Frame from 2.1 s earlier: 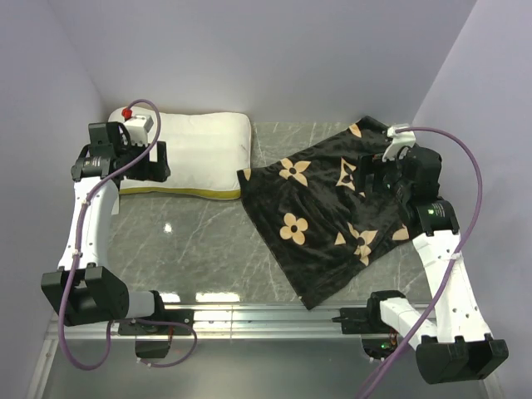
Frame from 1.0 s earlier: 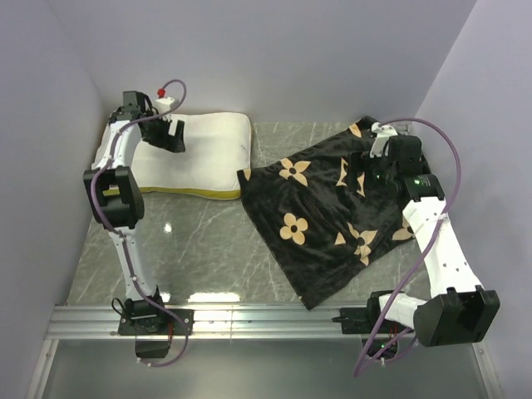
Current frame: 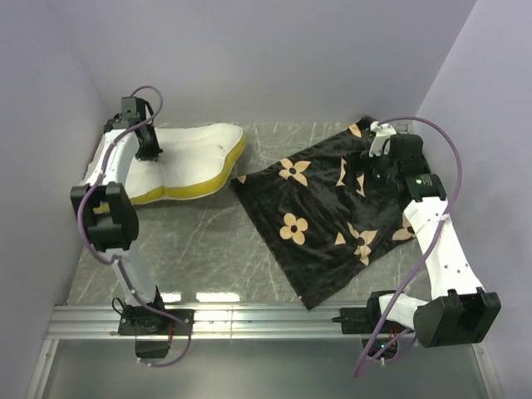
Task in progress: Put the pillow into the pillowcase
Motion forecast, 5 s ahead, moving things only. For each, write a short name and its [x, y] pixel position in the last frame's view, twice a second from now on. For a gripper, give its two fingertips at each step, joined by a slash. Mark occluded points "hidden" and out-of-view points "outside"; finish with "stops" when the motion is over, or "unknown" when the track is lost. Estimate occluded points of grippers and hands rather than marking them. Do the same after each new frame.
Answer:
white pillow with yellow side band: [160, 165] [155, 187] [169, 199] [169, 200] [168, 201] [168, 204] [171, 224] [174, 224] [192, 227] [231, 229] [255, 214]
black pillowcase with tan flowers: [332, 208] [332, 208] [332, 208] [332, 208] [332, 208] [332, 208] [332, 208] [333, 208] [337, 207] [346, 206] [349, 204]
robot's left gripper: [155, 159]/[155, 159] [142, 183]/[142, 183] [165, 154]/[184, 166] [193, 180]/[198, 198] [202, 197]/[202, 197] [192, 184]/[192, 184] [198, 212]/[198, 212] [199, 210]/[199, 210] [214, 211]/[214, 211] [260, 226]/[260, 226] [284, 199]/[284, 199]
robot's right gripper: [344, 179]/[372, 175] [342, 181]/[369, 176] [341, 185]/[367, 181] [341, 189]/[367, 184] [341, 190]/[367, 186] [329, 195]/[347, 190] [310, 196]/[322, 192] [307, 198]/[315, 194] [315, 188]/[315, 188] [318, 177]/[318, 177] [314, 185]/[314, 185]

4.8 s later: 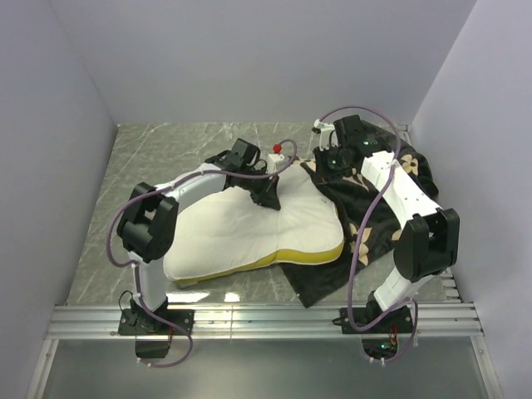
white pillow with yellow side band: [252, 221] [262, 200] [262, 202] [263, 202] [265, 204] [264, 188] [280, 194] [271, 198] [265, 203] [235, 226] [234, 228]
black pillowcase with tan flowers: [348, 206] [351, 200] [349, 199] [349, 199] [351, 199] [351, 191] [352, 191] [350, 197] [347, 199] [336, 224] [335, 225]
robot's left gripper: [280, 207]/[280, 207] [287, 193]/[290, 194] [285, 182]/[294, 201] [303, 201]/[308, 223] [317, 219]/[322, 239] [314, 205]/[314, 205] [335, 200]/[335, 200] [297, 207]/[305, 216] [253, 197]/[264, 204] [220, 207]/[231, 216] [216, 180]/[230, 193]
robot's right gripper: [315, 183]/[315, 183] [320, 185]/[327, 183] [353, 222]/[363, 224] [347, 223]/[353, 224] [350, 216]/[350, 216] [349, 224]/[349, 224] [331, 212]/[331, 212] [334, 202]/[345, 204] [304, 198]/[314, 197] [270, 211]/[282, 207] [275, 153]/[295, 148]

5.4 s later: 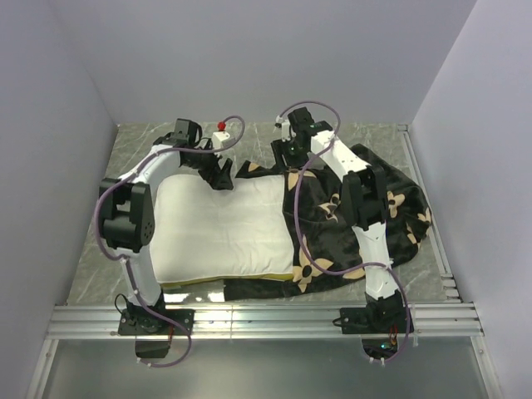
white pillow with yellow side band: [234, 228] [236, 230] [244, 230] [233, 224] [229, 220] [227, 219] [240, 207] [247, 198] [249, 198] [254, 192] [259, 186]
black pillowcase with tan flowers: [335, 225] [336, 226] [333, 230] [313, 216] [299, 203] [297, 200] [302, 186] [304, 177] [305, 177] [311, 175] [316, 174]
robot's left gripper: [222, 174]/[234, 188] [244, 192]/[245, 193] [264, 180]/[264, 180] [232, 177]/[232, 177] [203, 176]/[220, 176] [236, 225]/[246, 250] [253, 236]/[253, 236] [266, 217]/[267, 218] [265, 215]/[273, 222] [274, 206]/[275, 206] [279, 186]/[280, 186]
robot's right gripper: [277, 174]/[291, 170] [276, 174]/[276, 174] [250, 168]/[250, 168] [231, 154]/[247, 154] [305, 175]/[320, 173] [296, 227]/[312, 223] [303, 229]/[321, 228] [312, 219]/[330, 226] [316, 219]/[316, 219] [306, 216]/[306, 216] [274, 220]/[274, 220]

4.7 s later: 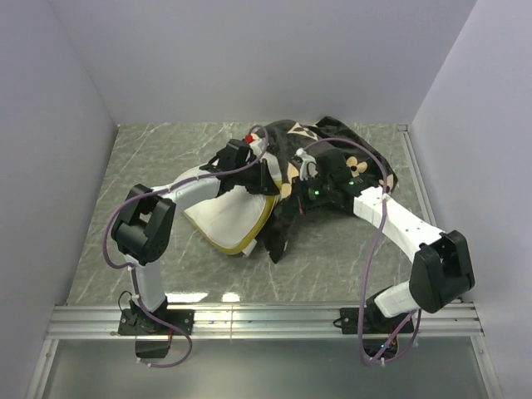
white pillow with yellow side band: [258, 187] [256, 189] [254, 204] [253, 218] [251, 217] [253, 218] [256, 219] [259, 222] [262, 233] [263, 229] [263, 213]
black pillowcase with tan flowers: [316, 173] [312, 179] [306, 196] [302, 212] [303, 212] [304, 213] [306, 215] [306, 215] [307, 221] [305, 216] [296, 194]
robot's left gripper: [278, 192]/[279, 192] [274, 182]/[274, 181] [262, 235]/[268, 240] [230, 198]/[243, 216] [194, 185]/[214, 193] [201, 183]/[218, 189] [227, 184]/[227, 184] [238, 181]/[238, 181] [231, 206]/[231, 206] [235, 200]/[235, 200] [245, 174]/[245, 174]
robot's right gripper: [284, 214]/[284, 214] [259, 233]/[259, 233] [281, 182]/[291, 180] [257, 158]/[277, 152] [242, 158]/[261, 151] [251, 170]/[251, 170] [243, 159]/[243, 159] [242, 160]/[242, 160] [240, 174]/[244, 172] [232, 172]/[232, 172] [217, 140]/[217, 140]

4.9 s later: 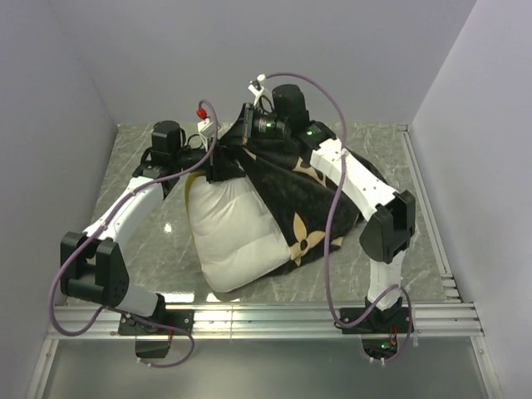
white pillow with yellow side band: [263, 212] [265, 218] [269, 218] [274, 204] [278, 189] [275, 180] [268, 157] [267, 161] [266, 165] [266, 168] [283, 191]
black pillowcase with tan flowers: [296, 194] [293, 196] [291, 194] [292, 183] [293, 172] [297, 167] [294, 155] [296, 153] [298, 152] [299, 152] [310, 179]
robot's left gripper: [246, 174]/[246, 174] [214, 195]/[222, 202] [242, 218]/[254, 243] [276, 254]/[290, 273] [283, 219]/[283, 219] [288, 207]/[288, 207] [273, 140]/[273, 140] [270, 172]/[270, 172] [275, 166]/[275, 166] [272, 167]/[272, 167] [284, 191]/[284, 191]
robot's right gripper: [218, 143]/[218, 143] [216, 170]/[219, 171] [296, 148]/[315, 155] [338, 197]/[358, 208] [328, 212]/[345, 223] [308, 223]/[308, 223] [283, 205]/[283, 205] [295, 209]/[311, 216] [285, 196]/[297, 200] [282, 189]/[282, 189] [279, 222]/[279, 222]

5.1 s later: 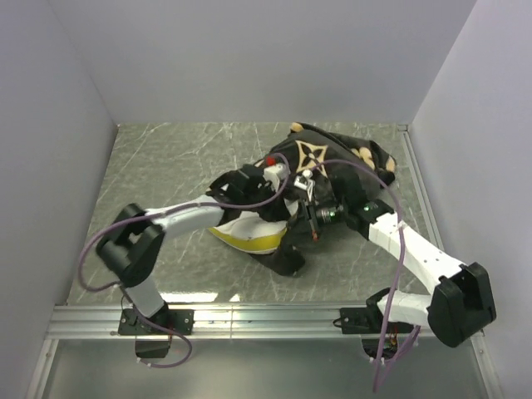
white pillow with yellow side band: [287, 195] [286, 199] [285, 199] [285, 199] [288, 193] [291, 185] [291, 193] [291, 193] [297, 187] [309, 186] [320, 195]
black pillowcase with tan flowers: [313, 185] [309, 192] [309, 197] [310, 198] [309, 194] [299, 182] [301, 186] [301, 186] [304, 184] [313, 187] [322, 198]
robot's left gripper: [290, 216]/[290, 216] [271, 225]/[280, 230] [221, 192]/[236, 201] [204, 211]/[220, 209] [226, 200]/[226, 200] [231, 191]/[231, 191] [217, 203]/[222, 199] [232, 235]/[245, 232] [258, 235]/[262, 232] [263, 180]/[263, 180] [246, 222]/[255, 217]
robot's right gripper: [282, 241]/[282, 241] [289, 233]/[291, 226] [252, 152]/[267, 144] [248, 168]/[256, 163] [243, 170]/[243, 170] [206, 160]/[206, 160] [215, 183]/[231, 178] [287, 240]/[303, 230] [296, 237]/[296, 237] [267, 216]/[267, 216] [281, 245]/[291, 234]

